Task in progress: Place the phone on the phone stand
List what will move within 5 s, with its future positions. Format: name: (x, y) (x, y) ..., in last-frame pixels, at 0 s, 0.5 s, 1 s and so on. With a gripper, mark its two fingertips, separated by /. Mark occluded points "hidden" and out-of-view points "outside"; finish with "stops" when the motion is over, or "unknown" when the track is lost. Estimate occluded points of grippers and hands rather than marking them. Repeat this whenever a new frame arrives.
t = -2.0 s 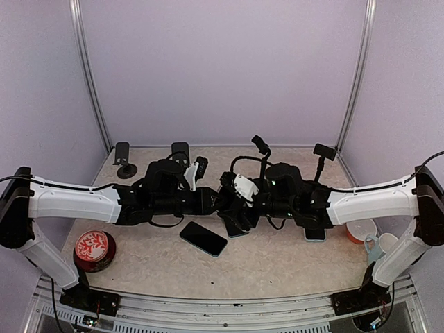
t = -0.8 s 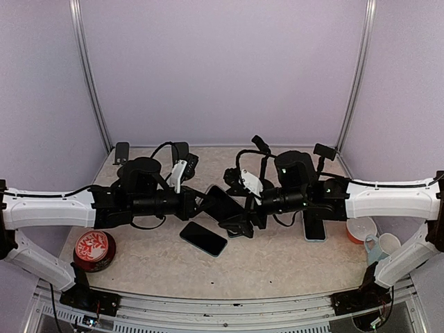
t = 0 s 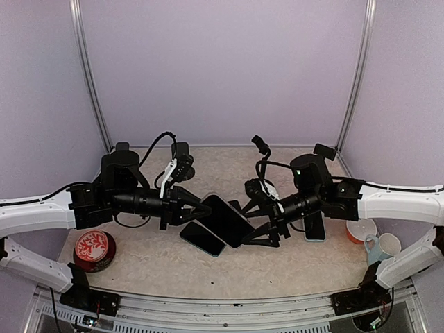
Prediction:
black phone in clear case: (225, 221) (223, 220) (221, 219) (224, 211) (234, 189) (233, 185) (229, 189) (227, 190) (226, 190) (226, 189) (223, 193)
robot's left gripper: (209, 208)/(210, 210) (207, 207)/(208, 209) (206, 206)/(207, 208) (203, 188)/(206, 208) (199, 177)/(210, 185) (200, 173)/(213, 169) (202, 174)/(216, 167) (205, 176)/(218, 169) (206, 176)/(221, 170) stops
robot's right gripper: (243, 241)/(239, 216) (245, 241)/(240, 229) (243, 236)/(242, 234) (245, 228)/(245, 226) (253, 208)/(253, 206) (253, 196)/(254, 194) (246, 206)/(247, 204) (243, 206)/(244, 204) (244, 206)/(245, 203) (244, 203)/(245, 201) (244, 202)/(245, 200)

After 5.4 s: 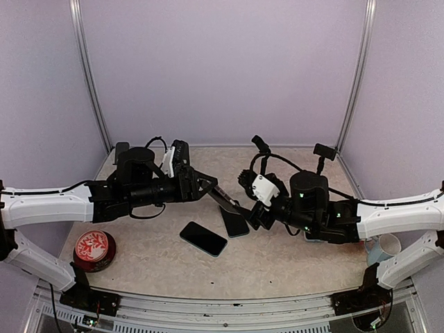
black phone in clear case: (220, 196) (193, 181) (161, 169) (140, 161) (125, 155) (120, 151) (117, 147) stops
robot's left gripper: (200, 184)/(216, 181) (171, 165)/(189, 163) (140, 156)/(160, 154) (121, 149)/(141, 148) (109, 144)/(129, 142) (106, 141)/(125, 138) (105, 139)/(123, 136) (105, 136)/(123, 133) (103, 138)/(121, 135) stops
robot's right gripper: (234, 208)/(250, 182) (237, 210)/(258, 180) (239, 210)/(261, 182) (240, 211)/(262, 183) (245, 213)/(267, 185) (253, 219)/(275, 191) (260, 219)/(282, 192) (265, 220)/(288, 195) (264, 223)/(287, 198) stops

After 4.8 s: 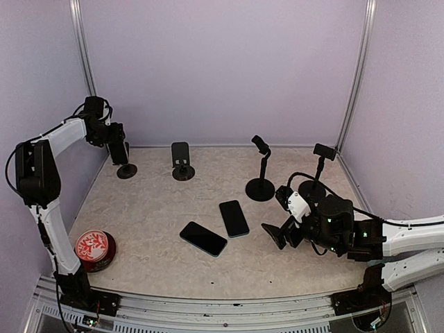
robot's left gripper: (106, 139)/(123, 137) (107, 139)/(125, 136) (108, 138)/(125, 135) (107, 138)/(125, 135) (104, 139)/(122, 135) (106, 138)/(123, 134) (107, 138)/(125, 134) (107, 137)/(126, 132) (108, 138)/(128, 134) (108, 150)/(129, 145) (106, 150)/(127, 146)
robot's right gripper: (262, 226)/(285, 201) (261, 228)/(283, 203) (261, 228)/(283, 203) (261, 228)/(283, 203) (259, 228)/(281, 202) (259, 228)/(280, 203) (259, 229)/(280, 203) (259, 229)/(280, 203) (258, 230)/(280, 204) (257, 230)/(279, 204) (255, 231)/(276, 205)

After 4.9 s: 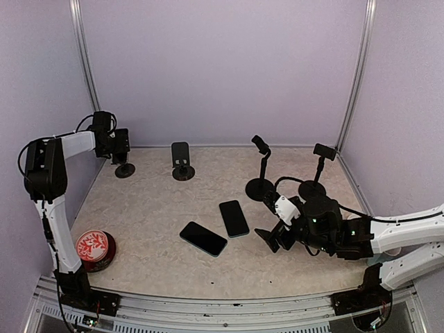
robot's left gripper: (106, 150)/(127, 146) (109, 150)/(129, 147) (110, 153)/(129, 149) (114, 159)/(131, 155) (115, 158)/(130, 155) (114, 159)/(133, 154) (113, 156)/(132, 151) (108, 152)/(127, 146) (106, 138)/(128, 130) (116, 143)/(139, 135) (132, 153)/(156, 146)
robot's right gripper: (256, 231)/(277, 205) (252, 230)/(273, 205) (249, 231)/(270, 205) (248, 231)/(268, 205) (245, 232)/(265, 205) (245, 231)/(265, 204) (244, 230)/(264, 204) (244, 230)/(264, 204) (239, 228)/(261, 205) (251, 227)/(276, 210) (283, 220)/(310, 214)

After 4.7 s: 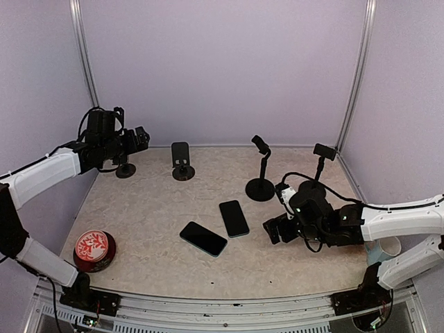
phone in light blue case: (314, 223) (314, 223) (314, 223) (314, 223) (314, 223) (312, 223) (305, 222) (289, 212) (270, 199) (256, 200) (248, 203)
robot's left gripper: (124, 145)/(148, 137) (137, 157)/(161, 151) (146, 167)/(170, 162) (149, 171)/(174, 167) (149, 173)/(174, 168) (149, 173)/(173, 168) (149, 172)/(174, 167) (166, 171)/(192, 167) (193, 180)/(216, 177) (220, 183)/(237, 183) (234, 189)/(242, 189)
robot's right gripper: (264, 225)/(291, 213) (293, 220)/(320, 218) (300, 222)/(326, 224) (302, 229)/(327, 231) (299, 229)/(324, 230) (300, 227)/(322, 228) (299, 227)/(318, 227) (280, 224)/(300, 216) (265, 215)/(285, 202) (251, 220)/(271, 202) (245, 224)/(264, 203)

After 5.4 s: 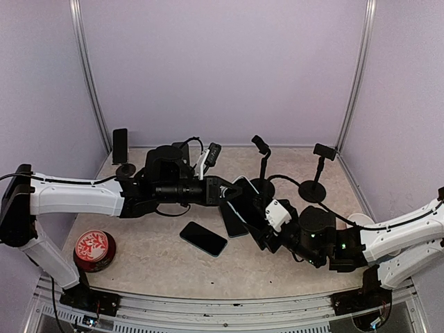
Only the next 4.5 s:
phone in light blue case: (247, 204) (245, 211) (243, 216) (239, 218) (236, 224) (235, 222) (240, 205) (247, 185) (241, 188) (238, 190)
robot's left gripper: (239, 192)/(241, 192) (238, 197)/(239, 197) (236, 200)/(237, 202) (232, 201)/(232, 202) (229, 206)/(229, 208) (227, 194)/(229, 210) (212, 179)/(225, 187) (207, 174)/(225, 170) (208, 178)/(228, 172) (212, 178)/(231, 173)
robot's right gripper: (244, 224)/(264, 203) (240, 220)/(267, 194) (259, 218)/(277, 192) (251, 251)/(254, 225) (248, 248)/(248, 244) (248, 245)/(248, 243) (251, 223)/(252, 221) (257, 205)/(258, 203) (249, 208)/(250, 206) (246, 208)/(248, 207)

